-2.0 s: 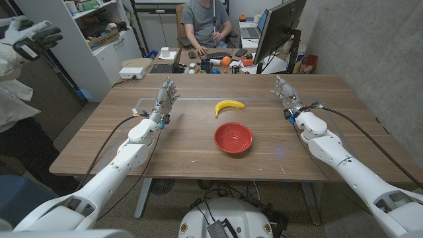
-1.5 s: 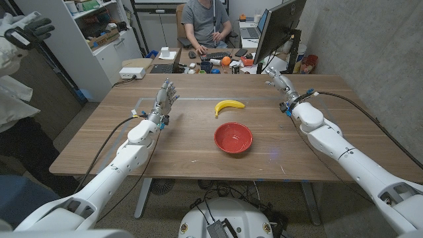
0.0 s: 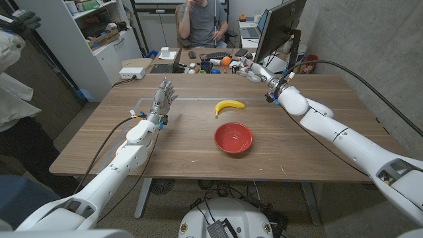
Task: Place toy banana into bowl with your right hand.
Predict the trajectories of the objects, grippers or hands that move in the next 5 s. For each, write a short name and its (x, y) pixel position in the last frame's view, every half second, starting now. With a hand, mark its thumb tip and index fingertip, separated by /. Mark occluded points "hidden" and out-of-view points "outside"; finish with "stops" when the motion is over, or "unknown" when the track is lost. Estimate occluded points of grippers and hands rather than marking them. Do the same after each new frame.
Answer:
right robot hand: (237, 72)/(234, 59) (231, 79)/(227, 63) (225, 86)/(220, 68) (219, 91)/(212, 75) (217, 95)/(208, 82) (222, 98)/(211, 87) (227, 104)/(216, 93) (230, 109)/(216, 100) (230, 111)/(215, 105) stops

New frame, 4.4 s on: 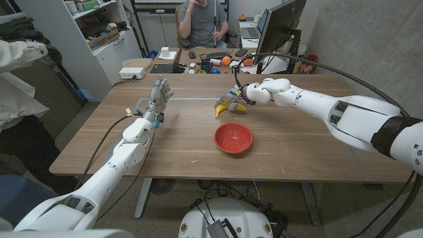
yellow toy banana: (229, 107) (231, 109) (228, 105) (227, 100) (226, 94) (225, 88) (227, 82) (234, 82) (238, 83) (240, 87) (240, 92)
left robot hand: (173, 93)/(161, 76) (175, 93)/(163, 76) (176, 93)/(163, 76) (176, 93)/(164, 75) (176, 93)/(164, 75) (176, 93)/(164, 75) (177, 92)/(164, 75) (178, 92)/(166, 75) (180, 91)/(168, 75) stops
right robot hand: (229, 110)/(215, 106) (228, 110)/(217, 106) (225, 107)/(216, 101) (223, 102)/(214, 95) (222, 96)/(214, 87) (221, 90)/(215, 79) (223, 85)/(217, 73) (229, 84)/(224, 70) (234, 85)/(230, 72) (236, 89)/(231, 76) (235, 94)/(231, 81)

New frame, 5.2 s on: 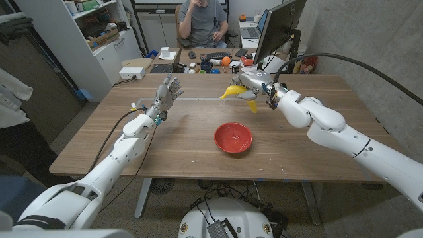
yellow toy banana: (241, 93) (238, 100) (235, 107) (231, 113) (229, 118) (228, 121) (228, 125) stops
left robot hand: (183, 91)/(171, 74) (184, 91)/(171, 74) (184, 91)/(171, 73) (183, 91)/(169, 74) (181, 92)/(167, 74) (179, 93)/(164, 75) stops
right robot hand: (235, 97)/(231, 83) (232, 103)/(228, 90) (229, 109)/(225, 96) (225, 115)/(221, 101) (223, 119)/(218, 106) (223, 123)/(218, 110) (223, 126)/(218, 114) (223, 128)/(218, 117) (225, 130)/(219, 119) stops

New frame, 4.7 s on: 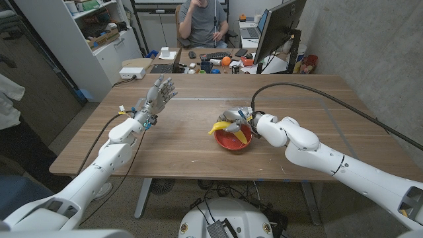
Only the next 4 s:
right robot hand: (224, 130)/(218, 120) (225, 129)/(215, 120) (225, 128)/(215, 116) (223, 125)/(215, 112) (222, 120)/(215, 106) (222, 115)/(215, 100) (221, 109)/(214, 93) (221, 104)/(215, 87) (221, 98)/(216, 81)

